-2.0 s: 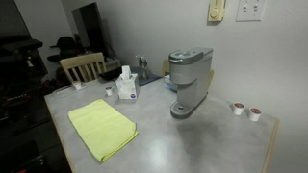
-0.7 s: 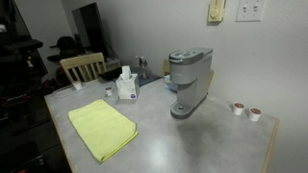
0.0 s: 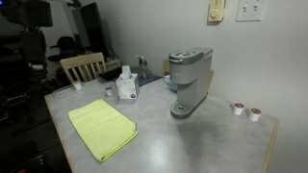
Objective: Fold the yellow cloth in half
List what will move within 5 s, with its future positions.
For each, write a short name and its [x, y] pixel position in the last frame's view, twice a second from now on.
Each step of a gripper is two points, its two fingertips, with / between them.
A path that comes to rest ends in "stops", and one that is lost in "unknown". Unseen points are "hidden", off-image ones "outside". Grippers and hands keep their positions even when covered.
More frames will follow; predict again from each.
gripper: [44, 77]/[44, 67] [56, 80]/[54, 71] [70, 89]/[65, 80] [75, 89]/[70, 79] [102, 98]/[92, 85] [120, 107]/[104, 93] [119, 108]/[104, 93] [119, 121]/[106, 107] [119, 134]/[106, 120] [121, 147]/[109, 131] [118, 151]/[106, 134]

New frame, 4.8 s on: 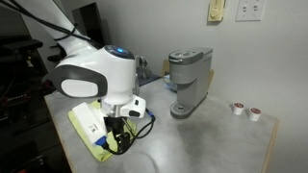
gripper: [120, 150]/[108, 134] [116, 152]/[104, 135] [113, 156]/[102, 138] [112, 158]/[101, 139] [114, 157]/[102, 138] [120, 150]/[107, 133] [123, 146]/[111, 130] [125, 139]/[113, 124] [122, 142]/[110, 126] [121, 151]/[107, 135] [120, 148]/[107, 132]

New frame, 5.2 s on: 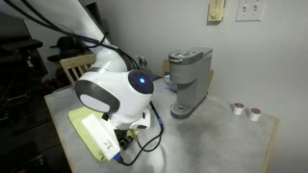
yellow cloth: [102, 128] [102, 128] [102, 127] [102, 126] [104, 127] [109, 128] [117, 131] [129, 131] [135, 129] [131, 129] [126, 127]
gripper: [119, 147]/[106, 130] [118, 145]/[105, 130] [114, 142]/[108, 134] [115, 140]/[112, 137] [120, 138]/[119, 138] [125, 139]/[125, 138] [135, 142]/[134, 141] [143, 140]/[143, 140] [148, 129]/[147, 129] [137, 115]/[137, 114] [122, 108]/[122, 108]

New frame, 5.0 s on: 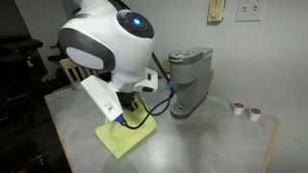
yellow cloth: [126, 127] [119, 129] [118, 132] [120, 130] [123, 128] stops
gripper: [122, 108]/[122, 108] [108, 113]/[107, 113] [103, 122]/[103, 122] [109, 118]/[109, 118] [118, 114]/[118, 113] [119, 108]/[119, 108] [120, 112]/[120, 111] [115, 121]/[115, 121] [117, 127]/[111, 118] [123, 125]/[111, 111] [124, 117]/[110, 105]

